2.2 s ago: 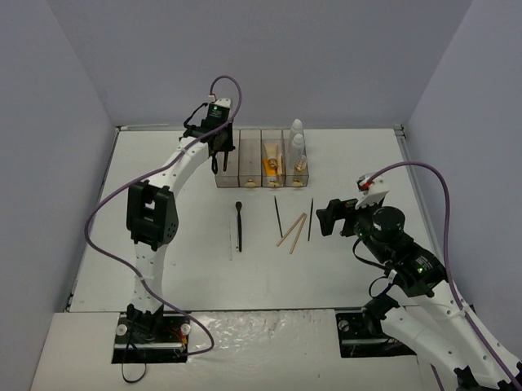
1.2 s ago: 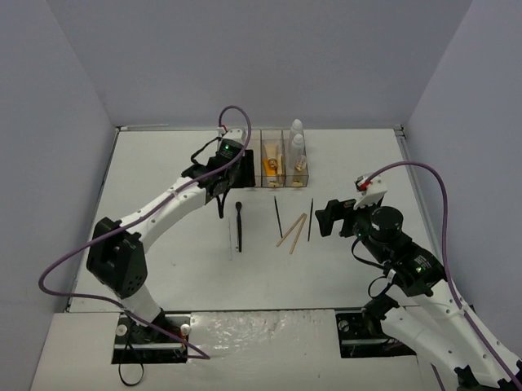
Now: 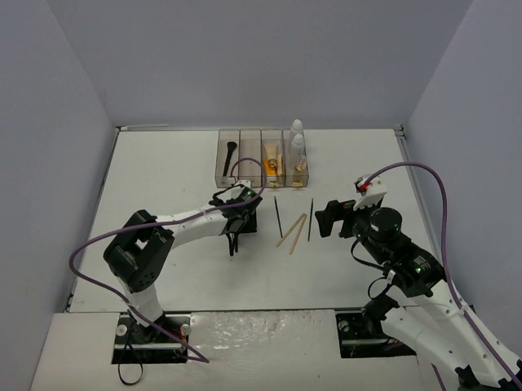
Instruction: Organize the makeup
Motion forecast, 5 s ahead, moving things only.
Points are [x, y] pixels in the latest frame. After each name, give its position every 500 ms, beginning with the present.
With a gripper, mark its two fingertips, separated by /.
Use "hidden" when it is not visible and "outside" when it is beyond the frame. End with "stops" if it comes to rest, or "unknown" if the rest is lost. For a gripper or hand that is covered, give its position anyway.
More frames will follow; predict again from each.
medium black makeup brush: [237, 226] [237, 226] [237, 226] [239, 226] [241, 221] [234, 162] [226, 159] stops
robot's left gripper: [244, 227]/[251, 227] [238, 226]/[246, 226] [236, 226]/[244, 226] [237, 228]/[245, 227] [242, 227]/[243, 226] [228, 153]/[230, 153] [227, 155]/[228, 155] [222, 153]/[232, 153] [256, 187]/[281, 187] [267, 213]/[286, 214] [273, 217]/[277, 217]

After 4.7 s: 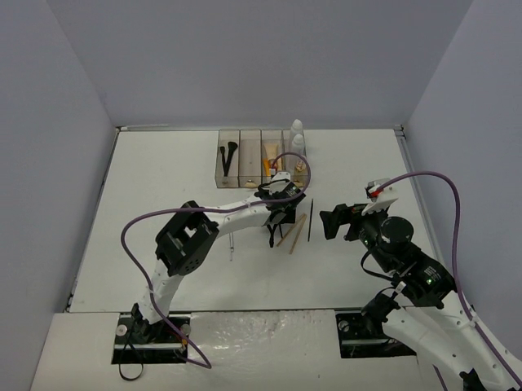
thin black makeup brush: [278, 217] [275, 217] [246, 182] [219, 144] [225, 157] stops
thin black makeup brush: [311, 220] [311, 220] [311, 220] [311, 220] [311, 220] [311, 220] [311, 220] [311, 220] hidden hidden [283, 211]
robot's left gripper: [270, 215]/[285, 215] [273, 217]/[274, 217] [252, 201]/[252, 201] [225, 141]/[225, 141] [226, 152]/[231, 152] [208, 153]/[233, 153] [160, 173]/[192, 171] [150, 215]/[182, 214] [150, 216]/[181, 214] [169, 218]/[197, 215] [217, 213]/[241, 211]
robot's right gripper: [320, 213]/[350, 207] [320, 213]/[350, 207] [320, 213]/[350, 207] [320, 213]/[349, 207] [319, 212]/[349, 207] [311, 219]/[339, 220] [307, 234]/[326, 235] [308, 233]/[318, 235] [314, 224]/[316, 224] [317, 229]/[317, 229] [282, 214]/[282, 214]

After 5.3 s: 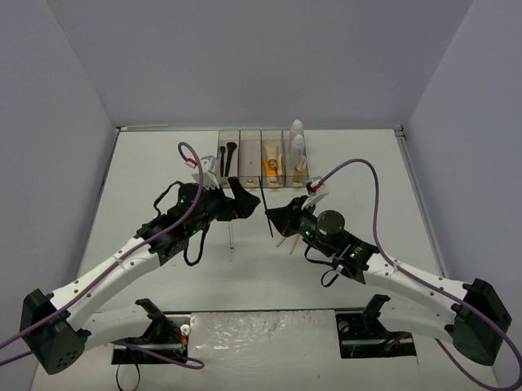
thin black makeup brush: [266, 208] [263, 207] [259, 195] [238, 149] [227, 150] [224, 160] stops
gold makeup pencil: [298, 235] [298, 235] [298, 235] [298, 235] [298, 235] [298, 235] [298, 235] [298, 235] [295, 223] [288, 198] [268, 157]
robot's left gripper: [237, 200]/[258, 199] [259, 194]/[266, 193] [265, 187]/[265, 187] [233, 148]/[233, 148] [229, 138]/[229, 138] [219, 143]/[234, 144] [176, 111]/[208, 111] [142, 198]/[175, 197] [139, 218]/[172, 218] [144, 220]/[176, 222] [147, 221]/[178, 222]
robot's right gripper: [267, 211]/[267, 211] [261, 211]/[261, 211] [255, 214]/[270, 209] [271, 215]/[296, 210] [278, 222]/[303, 216] [284, 226]/[310, 222] [293, 229]/[313, 230] [296, 230]/[308, 231] [302, 231]/[303, 231] [299, 213]/[299, 213] [263, 151]/[263, 151]

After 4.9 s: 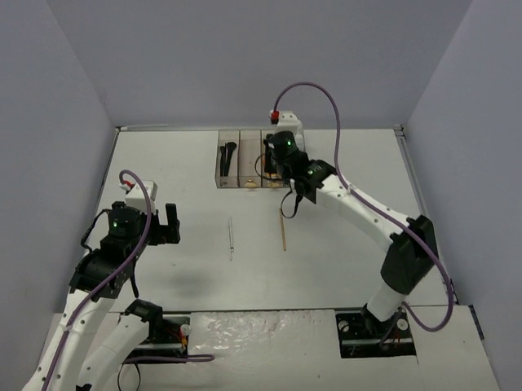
gold makeup pencil: [270, 158] [258, 150] [252, 150] [255, 160] stops
gold makeup pencil: [282, 229] [282, 229] [282, 229] [282, 229] [282, 229] [282, 229] [274, 216] [258, 153] [253, 147] [249, 162] [248, 165]
robot's right gripper: [268, 157]/[268, 157] [254, 146]/[255, 146] [247, 147]/[248, 147] [248, 155]/[258, 154] [275, 187]/[288, 186] [280, 226]/[287, 226] [278, 226]/[278, 226] [252, 151]/[252, 151] [252, 138]/[252, 138] [244, 149]/[254, 149] [225, 191]/[237, 187]

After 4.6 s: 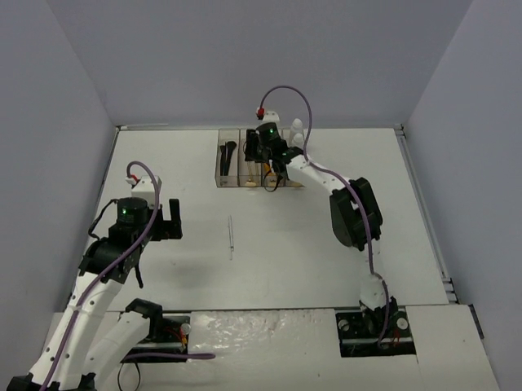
white makeup pencil: [232, 233] [232, 233] [232, 233] [232, 233] [232, 233] [240, 233] [251, 212] [256, 160] [249, 155] [251, 165] [251, 165]
robot's left gripper: [147, 222]/[179, 222] [146, 222]/[178, 222] [146, 222]/[178, 222] [146, 222]/[178, 222] [146, 222]/[178, 222] [146, 222]/[178, 222] [147, 222]/[178, 222] [147, 222]/[178, 222] [148, 222]/[179, 222] [162, 226]/[191, 223] [202, 230]/[231, 229]
robot's right gripper: [245, 154]/[255, 153] [222, 212]/[234, 208] [231, 230]/[240, 226] [231, 232]/[239, 230] [230, 232]/[238, 229] [242, 231]/[246, 229] [257, 224]/[257, 224] [255, 145]/[255, 145] [245, 157]/[252, 157] [251, 144]/[278, 144] [334, 171]/[368, 170]

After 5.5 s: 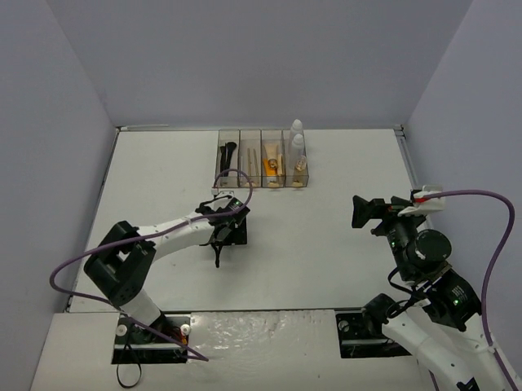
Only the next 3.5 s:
white makeup pencil: [229, 239] [237, 238] [244, 192] [244, 165] stops
robot's left gripper: [213, 241]/[238, 240] [233, 237]/[233, 237] [245, 185]/[245, 185] [245, 150]/[245, 150] [243, 153]/[256, 151] [189, 132]/[220, 131] [109, 213]/[146, 208] [116, 234]/[151, 229]

